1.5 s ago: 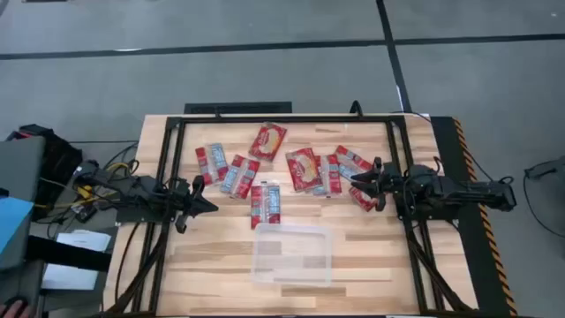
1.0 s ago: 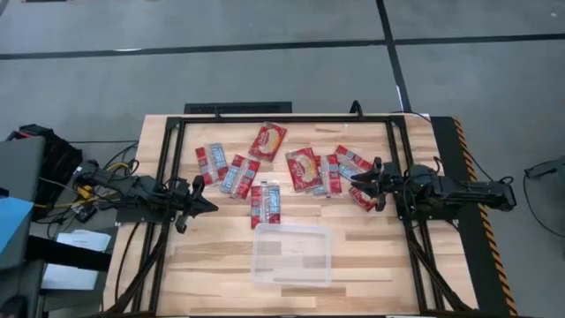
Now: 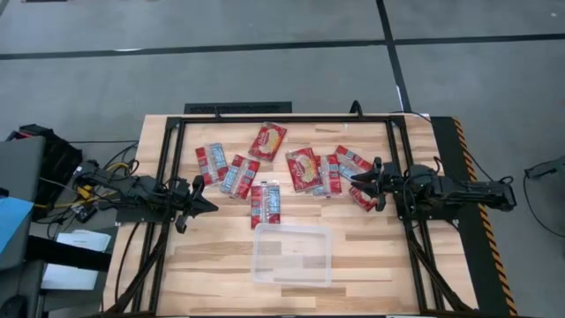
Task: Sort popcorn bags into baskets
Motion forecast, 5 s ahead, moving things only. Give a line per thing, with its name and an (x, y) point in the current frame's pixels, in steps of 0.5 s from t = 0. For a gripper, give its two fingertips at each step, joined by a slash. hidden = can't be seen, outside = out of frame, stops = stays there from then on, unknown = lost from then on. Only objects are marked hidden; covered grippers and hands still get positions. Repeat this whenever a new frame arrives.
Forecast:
robot's left gripper: (217, 209)/(217, 209) (219, 184)/(219, 184) (218, 178)/(218, 178) (211, 165)/(211, 165) (212, 166)/(212, 166) (212, 166)/(212, 166) (210, 163)/(210, 163) (202, 141)/(205, 149) (191, 161)/(207, 164) (196, 163)/(211, 163) (201, 165)/(215, 164)
robot's right gripper: (351, 184)/(351, 178) (351, 184)/(351, 178) (351, 184)/(351, 178) (351, 183)/(351, 177) (351, 181)/(351, 176) (351, 180)/(351, 175) (352, 176)/(352, 173) (365, 154)/(366, 147) (355, 155)/(358, 148) stops

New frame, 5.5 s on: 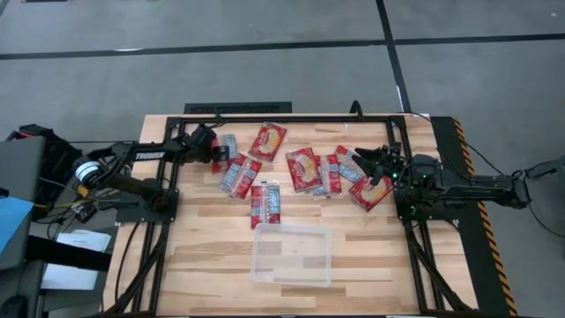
red popcorn bag with blue label: (223, 154) (225, 157) (221, 140) (252, 177) (287, 216) (304, 240) (310, 252) (314, 254) stops
robot's left gripper: (213, 162)/(218, 162) (220, 157)/(220, 157) (217, 141)/(217, 141) (246, 176)/(246, 176) (285, 218)/(285, 218) (301, 240)/(301, 240) (303, 253)/(303, 253) (307, 250)/(309, 252) (302, 248)/(309, 253) (255, 200)/(265, 207) (249, 199)/(264, 205)
robot's right gripper: (352, 156)/(355, 149) (352, 156)/(355, 149) (352, 156)/(355, 149) (351, 158)/(354, 152) (349, 163)/(354, 156) (349, 165)/(354, 159) (349, 165)/(354, 159) (349, 168)/(354, 161) stops

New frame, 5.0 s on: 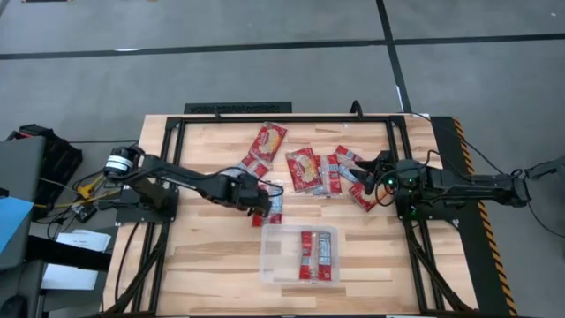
red popcorn bag with blue label: (267, 205) (267, 205) (278, 206) (284, 206) (282, 205) (282, 204) (282, 204) (282, 204) (280, 203) (277, 200) (277, 195)
robot's left gripper: (249, 199)/(264, 205) (252, 200)/(266, 202) (261, 201)/(272, 204) (268, 201)/(268, 201) (271, 190)/(271, 190) (265, 190)/(269, 191) (259, 190)/(270, 192) (259, 194)/(270, 197) (266, 196)/(276, 201) (270, 197)/(279, 201) (275, 199)/(275, 199)
robot's right gripper: (349, 170)/(355, 163) (349, 170)/(355, 163) (349, 168)/(356, 162) (349, 168)/(356, 161) (349, 167)/(355, 161) (344, 190)/(349, 185) (321, 195)/(321, 194) (305, 206)/(305, 206) (295, 210)/(295, 209) (291, 206)/(292, 205) (290, 204)/(291, 203)

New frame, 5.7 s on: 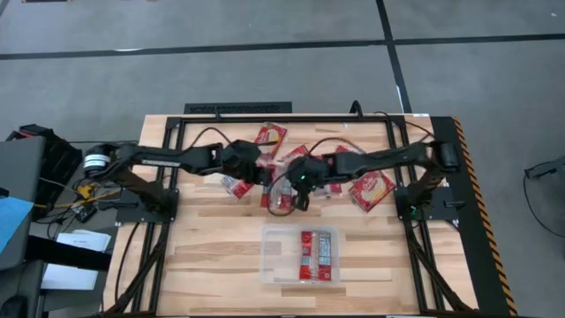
red popcorn bag with blue label: (276, 187) (286, 201) (282, 236) (282, 253) stops
red popcorn bag with blue label: (245, 176) (245, 176) (245, 176) (245, 176) (245, 176) (245, 176) (245, 176) (246, 176) (249, 177) (255, 180) (265, 186)
robot's left gripper: (273, 180)/(273, 180) (276, 198)/(276, 198) (275, 235)/(275, 235) (273, 242)/(274, 243) (270, 243)/(277, 246) (252, 181)/(260, 185) (232, 156)/(244, 162) (238, 166)/(247, 173) (244, 173)/(245, 174) (244, 165)/(244, 165) (251, 166)/(251, 166)
robot's right gripper: (290, 185)/(290, 184) (298, 193)/(298, 192) (300, 230)/(300, 229) (304, 240)/(304, 238) (306, 243)/(306, 242) (303, 207)/(304, 203) (296, 183)/(301, 170) (288, 181)/(293, 170) (284, 185)/(289, 174) (287, 172)/(291, 163) (312, 155)/(315, 148)

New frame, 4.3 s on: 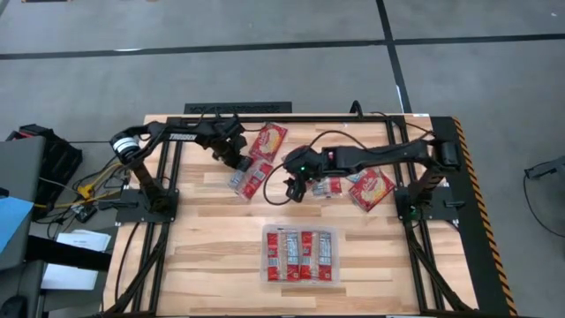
red popcorn bag with blue label: (251, 178) (261, 184) (271, 190) (285, 207) (299, 228) (314, 248) (316, 253) stops
robot's left gripper: (243, 172)/(243, 172) (247, 161)/(247, 161) (259, 181)/(259, 181) (284, 218)/(284, 218) (307, 240)/(307, 240) (308, 248)/(308, 248) (307, 246)/(311, 247) (306, 221)/(313, 223) (256, 136)/(267, 140) (252, 133)/(264, 137) (259, 140)/(269, 143)
robot's right gripper: (284, 181)/(289, 170) (298, 160)/(302, 152) (333, 148)/(336, 142) (354, 140)/(358, 135) (356, 143)/(359, 138) (359, 150)/(361, 144) (359, 149)/(361, 143) (359, 148)/(362, 142) (354, 139)/(361, 130) (349, 133)/(358, 121) (340, 123)/(351, 113)

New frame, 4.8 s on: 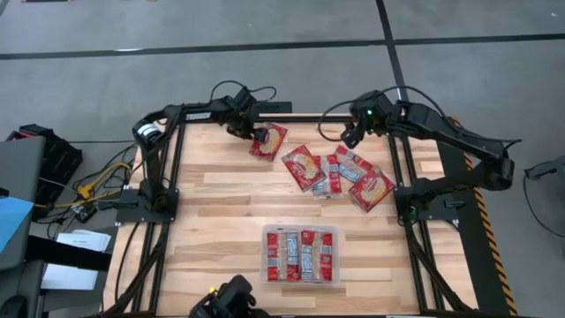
red popcorn bag with popcorn picture: (268, 142) (270, 142) (272, 148) (272, 173) (272, 198) (278, 231) (281, 246) (283, 253) stops
robot's left gripper: (255, 138)/(266, 141) (258, 146)/(264, 148) (261, 151)/(261, 151) (259, 152)/(259, 152) (262, 189)/(262, 189) (268, 236)/(268, 236) (274, 251)/(274, 251) (271, 251)/(273, 252) (266, 235)/(277, 237) (280, 168)/(287, 171) (277, 173)/(284, 174)
robot's right gripper: (344, 125)/(355, 115) (338, 123)/(349, 113) (338, 123)/(349, 113) (337, 126)/(348, 116) (336, 129)/(346, 119) (336, 129)/(346, 118) (337, 130)/(346, 119) (337, 130)/(346, 119) (332, 134)/(341, 123) (319, 142)/(327, 131) (314, 157)/(320, 150)

